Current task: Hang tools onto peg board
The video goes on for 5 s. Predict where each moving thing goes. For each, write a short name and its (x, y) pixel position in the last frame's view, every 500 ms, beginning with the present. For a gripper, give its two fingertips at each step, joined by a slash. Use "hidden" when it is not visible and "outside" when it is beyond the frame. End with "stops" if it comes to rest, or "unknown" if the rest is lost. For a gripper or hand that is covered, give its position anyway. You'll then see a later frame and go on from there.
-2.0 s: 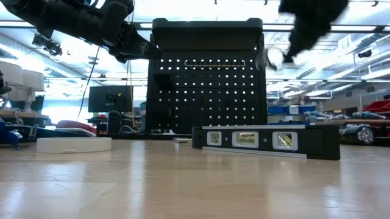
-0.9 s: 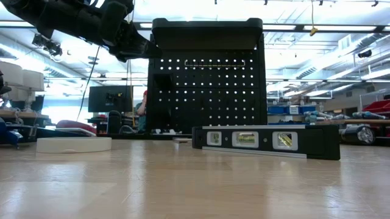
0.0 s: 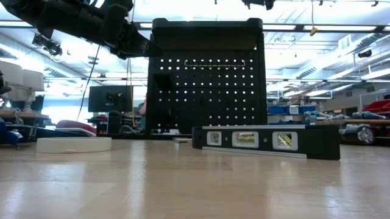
clear safety glasses: (249, 2) (251, 3) (249, 6) (248, 11) (247, 17) hidden hidden hidden hidden hidden hidden
robot's right gripper: outside outside (246, 4)/(247, 5) (248, 12)/(249, 12) (250, 14)/(251, 15) (251, 15)/(251, 16) (250, 14)/(251, 15) (246, 8)/(248, 9) (243, 15)/(245, 17) outside/(249, 1) outside

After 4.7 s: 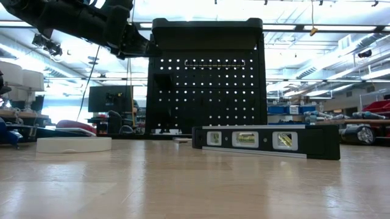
robot's left gripper: (161, 53)/(162, 52) (159, 51)/(161, 50) (155, 61)/(157, 60) (155, 63)/(157, 61) (156, 62)/(158, 59) (159, 54)/(161, 50) (160, 53)/(161, 49) (160, 52)/(161, 49) (160, 53)/(161, 49) (160, 53)/(161, 49) (162, 34)/(163, 30)
robot's right gripper: outside outside outside (270, 34)/(269, 38) (286, 96)/(287, 98) (305, 130)/(308, 129) (307, 142)/(313, 140) (302, 148)/(306, 147) (295, 141)/(295, 141) (279, 123)/(279, 123) (269, 102)/(272, 104)

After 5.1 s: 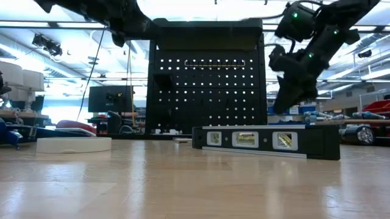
silver combination wrench: hidden hidden hidden hidden hidden hidden hidden hidden (254, 67) (253, 41) (251, 46)
robot's left gripper: (161, 37)/(162, 33) (158, 35)/(159, 32) (158, 34)/(159, 31) (158, 34)/(159, 30) (158, 33)/(159, 30) (158, 33)/(159, 30) (158, 33)/(159, 30) (161, 48)/(162, 45) (193, 71)/(197, 71) (200, 46)/(204, 48) (204, 36)/(206, 42)
robot's right gripper: (275, 109)/(279, 112) (289, 138)/(294, 138) (291, 149)/(293, 148) (283, 116)/(283, 116) (260, 119)/(264, 120) (255, 144)/(261, 143) (259, 145)/(260, 145) (253, 105)/(254, 106) (239, 52)/(240, 54) (233, 20)/(233, 24) (228, 37)/(228, 41)

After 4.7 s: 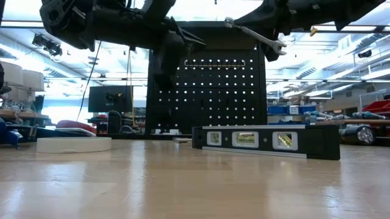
silver combination wrench: (256, 36) (248, 52) (248, 56) (249, 57) (250, 58) (253, 63) (253, 69) (250, 73) (247, 74) stops
robot's left gripper: (201, 40)/(204, 44) (205, 35)/(206, 42) (207, 37)/(208, 47) (211, 40)/(210, 53) (218, 46)/(217, 58) (223, 50)/(223, 51) (222, 55)/(221, 56) (220, 58)/(220, 59) (219, 57)/(219, 58) (218, 61)/(217, 62) (221, 55)/(221, 57)
robot's right gripper: (233, 21)/(233, 25) (223, 39)/(223, 43) (221, 43)/(221, 47) (222, 45)/(222, 49) (223, 44)/(223, 48) (228, 51)/(228, 55) (228, 34)/(227, 49) (259, 55)/(259, 64) (264, 72)/(264, 75) (261, 86)/(261, 86) (261, 88)/(261, 88)

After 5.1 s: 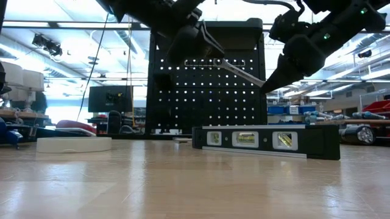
silver combination wrench: (244, 76) (246, 82) (250, 75) (250, 73) (255, 78) (263, 87) (262, 97) (261, 100) (261, 99) (261, 100) (261, 104)
robot's left gripper: (223, 50)/(223, 53) (221, 35)/(225, 42) (203, 36)/(207, 39) (185, 39)/(189, 39) (170, 39)/(172, 38) (163, 34)/(165, 31) (163, 40)/(165, 38) stops
robot's right gripper: (260, 88)/(261, 88) (260, 92)/(261, 92) (259, 84)/(260, 84) (254, 79)/(255, 81) (256, 82)/(256, 83) (264, 80)/(264, 82) (262, 94)/(262, 96) (259, 103)/(260, 105) (262, 100)/(262, 102) (260, 101)/(260, 103) (261, 104)/(261, 105)

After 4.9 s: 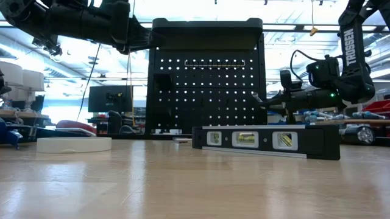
silver combination wrench: (261, 103) (262, 106) (263, 110) (262, 112) (261, 114) (258, 115) (254, 117) stops
robot's left gripper: (163, 42)/(165, 40) (163, 42)/(165, 40) (163, 42)/(165, 40) (163, 42)/(165, 40) (163, 42)/(165, 39) (163, 39)/(164, 36) (163, 33)/(163, 29) (163, 33)/(163, 30) (162, 35)/(163, 32) (162, 41)/(163, 38) (161, 42)/(163, 38)
robot's right gripper: (260, 102)/(260, 103) (263, 107)/(263, 108) (262, 104)/(264, 111) (262, 106)/(264, 114) (263, 110)/(267, 120) (264, 109)/(267, 120) (265, 112)/(269, 122) (258, 110)/(264, 119) (253, 117)/(260, 123) (257, 129)/(264, 134) (264, 132)/(270, 131)

